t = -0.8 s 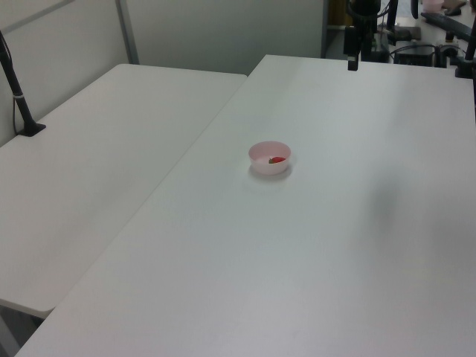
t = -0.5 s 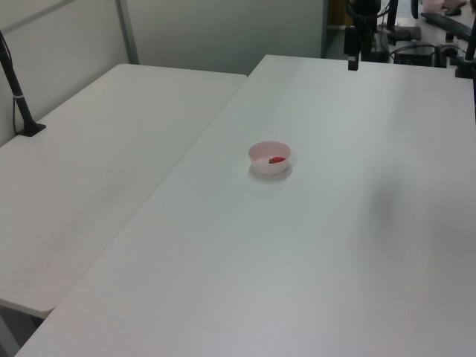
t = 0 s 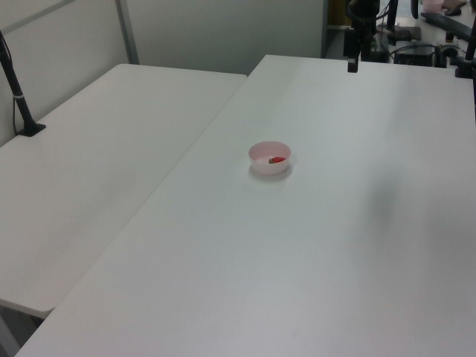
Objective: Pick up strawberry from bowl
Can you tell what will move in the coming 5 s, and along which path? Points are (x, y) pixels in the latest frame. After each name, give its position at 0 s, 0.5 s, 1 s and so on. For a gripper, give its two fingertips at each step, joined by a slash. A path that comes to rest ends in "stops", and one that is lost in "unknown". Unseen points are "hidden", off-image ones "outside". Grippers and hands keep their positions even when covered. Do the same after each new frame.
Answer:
red strawberry: (277, 162) (277, 162) (277, 162) (277, 162) (277, 162) (277, 162) (277, 162) (276, 162) (275, 162) (276, 154) (290, 136)
gripper: (365, 58)/(353, 72) (355, 61)/(343, 75) (333, 77)/(311, 87) (308, 111)/(279, 113) (282, 150)/(261, 148) (277, 155)/(258, 153) (280, 156)/(257, 154) (283, 162)/(261, 161) (283, 166)/(265, 166) (279, 158)/(264, 159) (293, 138)/(279, 142)

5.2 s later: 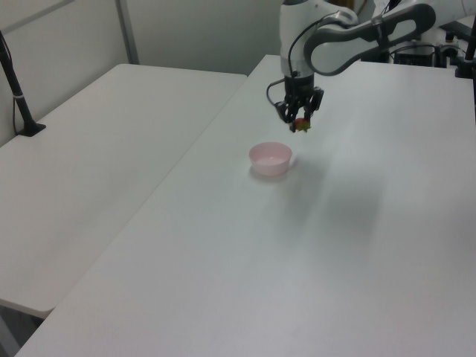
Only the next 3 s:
red strawberry: (301, 125) (328, 113) (334, 117) stops
gripper: (305, 127)/(292, 132) (329, 113)/(320, 119) (336, 117)/(327, 122) (339, 109)/(321, 121) (331, 94)/(314, 109) (340, 73)/(326, 91) unknown

